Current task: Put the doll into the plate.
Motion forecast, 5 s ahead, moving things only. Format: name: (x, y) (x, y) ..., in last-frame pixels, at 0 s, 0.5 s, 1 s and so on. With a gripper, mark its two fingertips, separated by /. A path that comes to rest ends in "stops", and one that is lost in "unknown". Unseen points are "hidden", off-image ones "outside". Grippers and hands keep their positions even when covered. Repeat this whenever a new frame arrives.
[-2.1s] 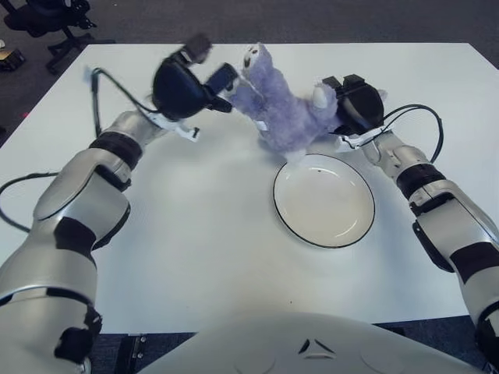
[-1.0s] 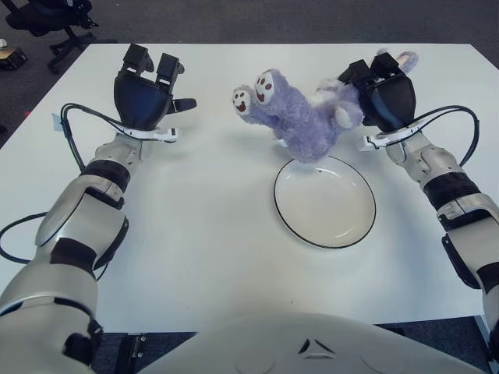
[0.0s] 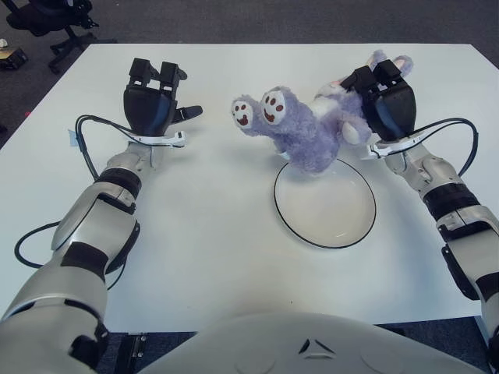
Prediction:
purple plush rabbit: (318, 122) (315, 132) (315, 137) (318, 142) (323, 156) (325, 160) (313, 166) (298, 172) (284, 173) (271, 151) (264, 137)
left gripper: (201, 110)/(185, 75) (205, 111)/(189, 77) (207, 113)/(192, 79) stops
right gripper: (358, 126)/(341, 86) (361, 134)/(341, 97) (366, 140)/(343, 104) (367, 145)/(344, 109) (370, 150)/(344, 116) (372, 152)/(346, 118) (365, 157)/(344, 118) (356, 162)/(340, 117) (350, 166)/(338, 115) (357, 168)/(342, 108) (363, 168)/(346, 101)

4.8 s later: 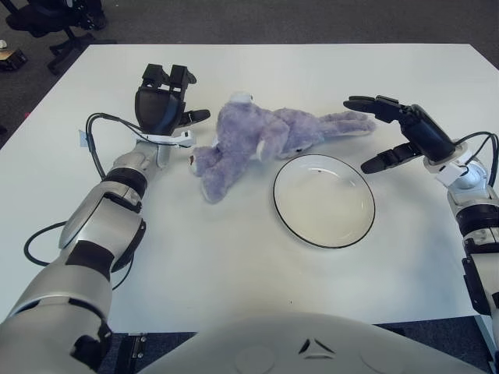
left gripper: (210, 114)/(195, 80) (210, 114)/(195, 80) (211, 114)/(196, 81) (211, 115)/(196, 81) (213, 115)/(199, 81) (215, 115)/(202, 81) (217, 115)/(204, 80) stops
right gripper: (362, 169)/(344, 104) (365, 165)/(349, 98) (360, 153)/(345, 87) (356, 140)/(342, 76) (333, 131)/(319, 72) (321, 129)/(308, 73) (312, 129)/(301, 77) (308, 132)/(297, 81) (308, 136)/(295, 87) (308, 143)/(293, 98) (309, 150)/(289, 108)

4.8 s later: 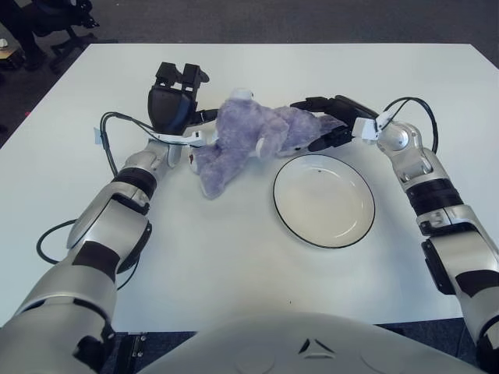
purple plush rabbit: (263, 136) (261, 143) (261, 144) (262, 143) (262, 143) (263, 143) (266, 143) stops
left gripper: (221, 114)/(207, 79) (221, 114)/(207, 79) (221, 115)/(207, 80) (223, 116)/(211, 80) (225, 117)/(216, 80) (228, 119)/(221, 81) (230, 120)/(224, 83) (231, 122)/(225, 86) stops
right gripper: (308, 148)/(290, 106) (311, 154)/(287, 112) (310, 157)/(286, 114) (308, 156)/(287, 115) (305, 155)/(289, 116) (302, 154)/(290, 116) (298, 154)/(290, 115) (295, 153)/(290, 115) (293, 153)/(292, 115) (295, 153)/(299, 114) (304, 151)/(299, 115)

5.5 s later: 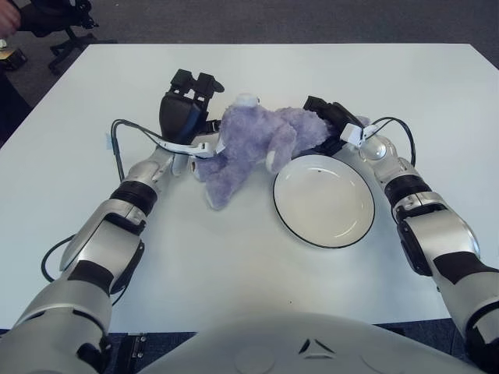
purple plush rabbit: (270, 140) (274, 127) (277, 122) (288, 125) (297, 138) (303, 134) (304, 109) (302, 85) (299, 103) (311, 114) (310, 118)
left gripper: (229, 125)/(223, 89) (213, 124)/(201, 88) (201, 120)/(186, 84) (199, 117)/(184, 82) (202, 120)/(188, 86) (205, 123)/(194, 90) (210, 123)/(200, 90) (214, 122)/(206, 90) (215, 124)/(207, 91) (217, 125)/(210, 93) (218, 127)/(211, 95)
right gripper: (312, 150)/(304, 110) (314, 139)/(311, 103) (314, 134)/(316, 100) (323, 132)/(324, 100) (341, 133)/(325, 96) (350, 129)/(334, 91) (350, 106)/(347, 74) (348, 83)/(354, 56) (342, 100)/(337, 74) (354, 111)/(336, 91) (359, 121)/(333, 101)

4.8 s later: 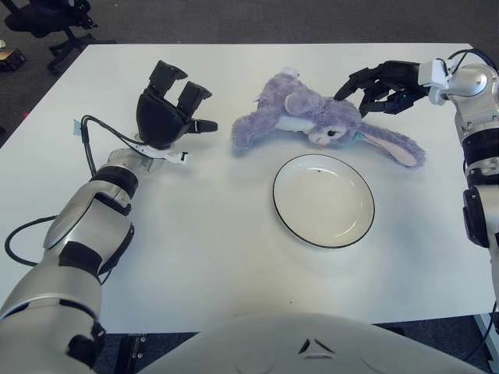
left gripper: (218, 126)/(211, 94) (218, 128)/(212, 96) (221, 129)/(214, 97) (221, 132)/(216, 100) (225, 129)/(222, 93) (228, 127)/(229, 87) (232, 129)/(236, 83) (237, 136)/(245, 83) (242, 144)/(253, 82) (246, 151)/(279, 104) (245, 150)/(283, 112)
right gripper: (359, 115)/(334, 99) (358, 129)/(331, 104) (359, 104)/(336, 73) (354, 116)/(341, 80) (355, 120)/(341, 85) (357, 123)/(341, 90) (358, 126)/(341, 93) stops

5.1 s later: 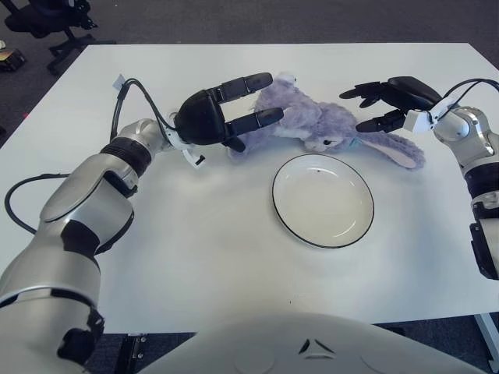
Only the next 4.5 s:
purple plush rabbit: (309, 123) (309, 123) (309, 123) (308, 124) (307, 122) (308, 118) (308, 114) (309, 112) stops
right gripper: (356, 129)/(339, 97) (347, 142)/(330, 103) (339, 152)/(322, 107) (329, 159)/(316, 109) (323, 158)/(315, 107) (320, 155)/(315, 101) (316, 151)/(316, 95) (317, 149)/(317, 93) stops

